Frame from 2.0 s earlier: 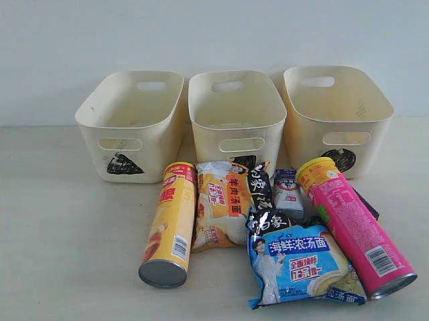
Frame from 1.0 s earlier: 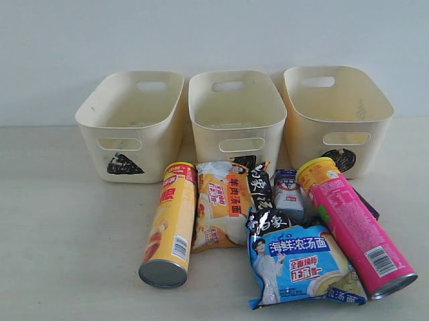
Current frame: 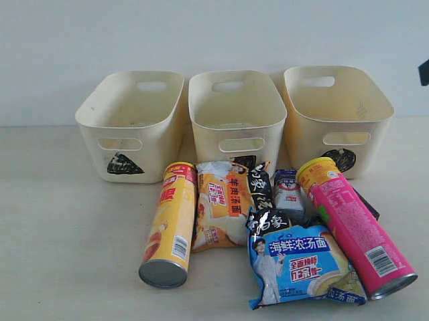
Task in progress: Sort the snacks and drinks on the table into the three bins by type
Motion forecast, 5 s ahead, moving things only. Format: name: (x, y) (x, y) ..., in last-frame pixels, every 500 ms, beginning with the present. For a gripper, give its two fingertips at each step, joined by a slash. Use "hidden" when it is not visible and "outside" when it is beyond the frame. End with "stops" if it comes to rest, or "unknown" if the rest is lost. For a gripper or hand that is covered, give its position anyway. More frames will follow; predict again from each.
blue noodle packet: (302, 261) (302, 261) (302, 261) (302, 262) (303, 268) (303, 277) (290, 217) (350, 35) (319, 51) (315, 87) (315, 107)
robot's right gripper: outside (314, 163)/(314, 163) (256, 240)/(302, 209) (247, 256)/(297, 226) (248, 268)/(291, 242) (266, 264)/(286, 251) (262, 197)/(272, 192) (339, 4)/outside (306, 43)/(314, 39) (307, 64)/(319, 58) (308, 45)/(331, 33)

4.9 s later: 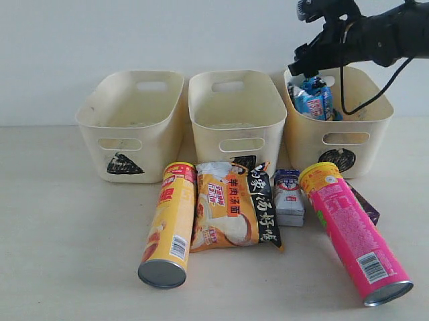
robot's left gripper: outside outside outside outside outside outside outside outside outside outside (178, 148)/(187, 148)
robot's right gripper: (300, 59)/(332, 42) (349, 15)/(349, 15) (353, 43)/(353, 43) (368, 61)/(368, 61) outside outside outside outside outside stops

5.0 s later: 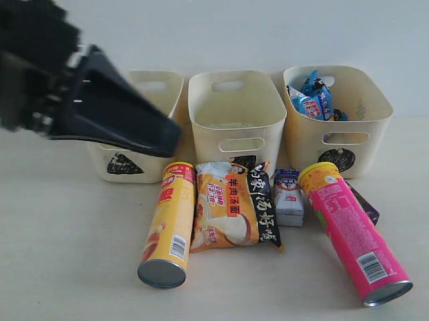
pink chip can: (354, 233) (354, 233) (354, 233) (354, 233) (354, 233) (356, 234) (341, 213) (262, 99) (138, 12) (100, 26) (115, 82)
robot's left gripper: (178, 148)/(187, 148) (297, 189)/(363, 167) (311, 213)/(368, 188) (311, 237)/(362, 206) (326, 240)/(378, 212) (326, 228)/(366, 204) (331, 226)/(365, 204) (316, 122)/(362, 108) outside (77, 6)/outside (98, 70)/(129, 67)

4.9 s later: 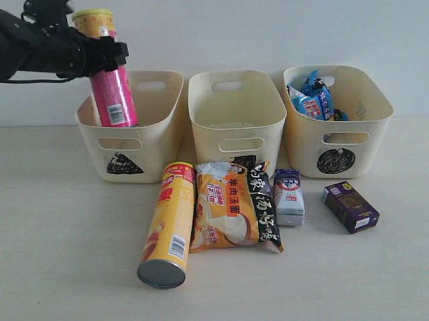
pink chip can: (107, 75) (147, 110) stops
robot's left gripper: (94, 64)/(125, 60) (91, 56)/(139, 52) (120, 26)/(132, 23) (108, 44)/(110, 43) outside (59, 44)/(66, 37) (87, 114)/(118, 85) (95, 126)/(125, 99) (126, 138)/(128, 137) (153, 199)/(161, 198) (144, 201)/(193, 199)

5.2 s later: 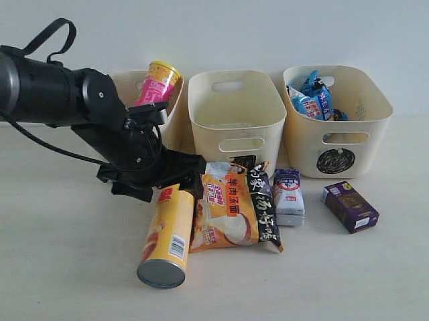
yellow chip can: (171, 225) (165, 215) (158, 205) (145, 159) (131, 104) (117, 48) (116, 79) (116, 104) stops
robot's left gripper: (153, 199)/(201, 197) (159, 225)/(197, 224) (152, 214)/(190, 216) (144, 130)/(185, 131) (110, 5)/outside (106, 44)/(141, 41) (97, 73)/(141, 73) (89, 44)/(94, 44) (32, 1)/outside outside outside

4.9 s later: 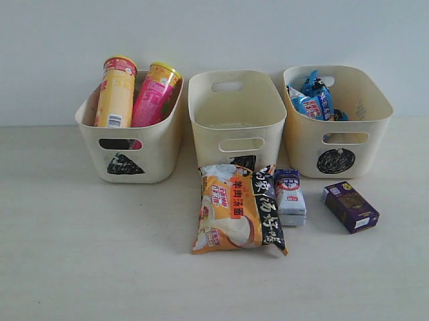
purple drink carton: (351, 207) (351, 207) (351, 207) (351, 207) (351, 207) (351, 207) (351, 207) (353, 203) (358, 191) (363, 179) (337, 126)
robot's right gripper: outside outside outside outside outside (403, 179)/(403, 179) (353, 197)/(402, 187) (339, 200)/(386, 191) (330, 204)/(374, 195) (341, 212)/(363, 208) (318, 122)/(341, 122)

